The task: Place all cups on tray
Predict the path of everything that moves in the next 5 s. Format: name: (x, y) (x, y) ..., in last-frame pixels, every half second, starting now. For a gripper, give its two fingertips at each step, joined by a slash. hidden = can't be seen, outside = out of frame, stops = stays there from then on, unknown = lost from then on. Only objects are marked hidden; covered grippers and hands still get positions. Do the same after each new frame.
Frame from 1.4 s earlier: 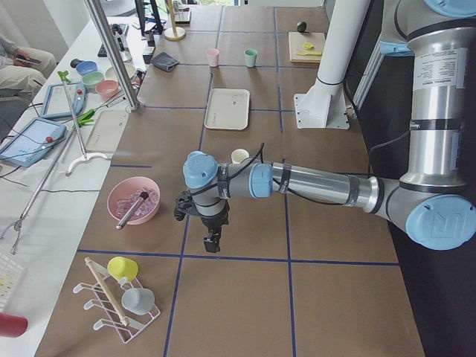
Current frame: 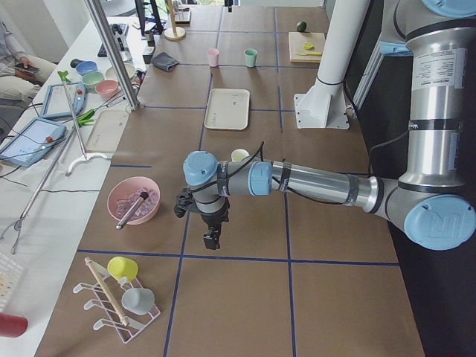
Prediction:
pink cup: (213, 57) (213, 57) (213, 57) (213, 57) (213, 57) (213, 67) (213, 76) (214, 86) stops
robot's left gripper: (217, 246)/(225, 222) (218, 246)/(226, 222) (218, 246)/(226, 222) (218, 246)/(227, 222) (218, 246)/(227, 222) (218, 245)/(227, 221) (219, 245)/(227, 221) (219, 245)/(227, 221) (218, 245)/(227, 221) (202, 233)/(214, 211) (199, 205)/(207, 184)
robot's right gripper: (231, 13)/(228, 8) (219, 27)/(217, 21) (211, 50)/(210, 44) (212, 54)/(211, 48) (213, 55)/(212, 51) (211, 56)/(211, 56) (211, 69)/(211, 69) (216, 82)/(217, 82) (218, 84)/(220, 81) (213, 70)/(217, 63) (212, 45)/(212, 38)

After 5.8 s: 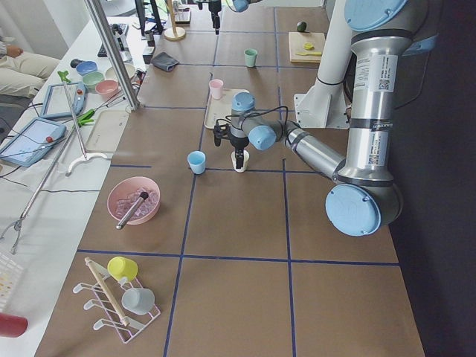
cream cup: (239, 160) (239, 160) (239, 160) (239, 148) (239, 130) (239, 117) stops
robot's left gripper: (239, 168)/(238, 152) (246, 167)/(243, 152) (246, 169)/(243, 157) (243, 160)/(243, 157) (237, 135)/(237, 134) (244, 118)/(244, 117) (244, 116)/(243, 115) (245, 118)/(240, 108) (244, 125)/(239, 111) stops
robot's right gripper: (219, 35)/(216, 30) (219, 35)/(216, 30) (219, 35)/(216, 30) (219, 35)/(216, 30) (219, 35)/(216, 30) (219, 35)/(217, 29) (219, 35)/(217, 29) (223, 33)/(222, 27) (242, 41)/(242, 34) (253, 48)/(252, 41) (255, 53)/(253, 46)

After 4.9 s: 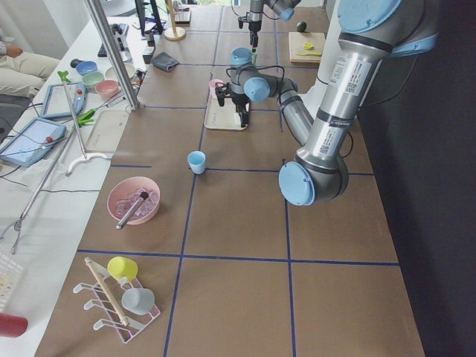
green cup: (251, 57) (250, 59) (249, 60) hidden hidden hidden hidden hidden hidden (242, 89) (242, 89)
robot's left gripper: (244, 127)/(239, 113) (243, 127)/(239, 113) (243, 127)/(239, 113) (243, 127)/(239, 114) (243, 128)/(239, 114) (244, 127)/(239, 113) (242, 127)/(238, 113) (228, 140)/(227, 126) (205, 165)/(206, 149) (197, 175)/(196, 158) (199, 177)/(197, 160)
robot's right gripper: (255, 53)/(253, 46) (253, 55)/(252, 52) (250, 57)/(250, 56) (246, 69)/(246, 69) (243, 82)/(243, 82) (244, 86)/(245, 84) (238, 82)/(240, 75) (227, 61)/(228, 53) (226, 44)/(225, 37) stops

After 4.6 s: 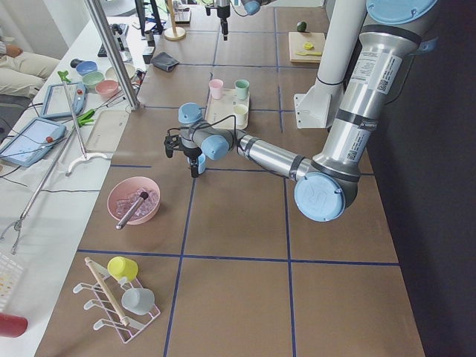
light blue cup: (196, 162) (196, 161) (196, 160) (199, 153) (205, 138) (211, 122) (213, 115) stops
robot's left gripper: (196, 176)/(195, 160) (200, 176)/(199, 160) (201, 172)/(199, 160) (197, 156)/(197, 155) (207, 130)/(207, 129) (217, 117)/(217, 117) (220, 119)/(215, 111) (218, 129)/(215, 116) (195, 163)/(201, 147) (191, 213)/(202, 192) (208, 238)/(216, 215)
robot's right gripper: (227, 42)/(225, 35) (227, 42)/(225, 35) (227, 42)/(225, 35) (227, 41)/(225, 35) (227, 41)/(225, 35) (227, 42)/(225, 35) (227, 42)/(225, 35) (226, 42)/(225, 36) (225, 32)/(223, 25) (234, 14)/(230, 7) (240, 9)/(238, 3)

